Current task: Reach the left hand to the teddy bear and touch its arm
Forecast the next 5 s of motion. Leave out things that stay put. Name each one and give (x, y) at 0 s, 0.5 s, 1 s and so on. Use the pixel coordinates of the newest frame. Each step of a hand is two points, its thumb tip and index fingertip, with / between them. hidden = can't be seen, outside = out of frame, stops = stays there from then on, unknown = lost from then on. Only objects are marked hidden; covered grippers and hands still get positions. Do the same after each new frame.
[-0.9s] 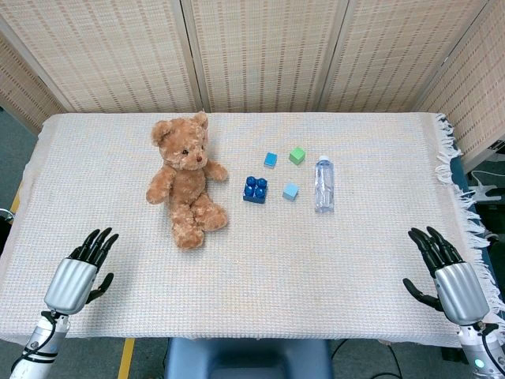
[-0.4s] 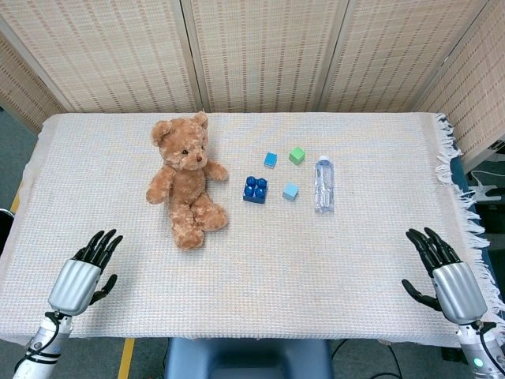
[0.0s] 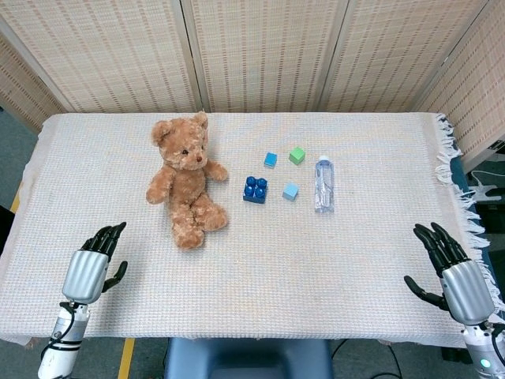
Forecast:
left robot hand: (125, 262)/(125, 223) (144, 234)/(140, 195) (155, 218)/(149, 183) (164, 207)/(157, 177) (169, 205)/(162, 178) (168, 202)/(163, 177) (171, 205)/(166, 184) (174, 208)/(170, 187) (174, 209)/(170, 188) (175, 210)/(172, 189) (173, 209)/(169, 175)
right robot hand: (406, 277)/(414, 230) (402, 279)/(409, 230) (400, 280)/(406, 230) (400, 279)/(405, 230) (400, 279)/(406, 229) (399, 280)/(403, 230) (398, 280)/(401, 231) stops

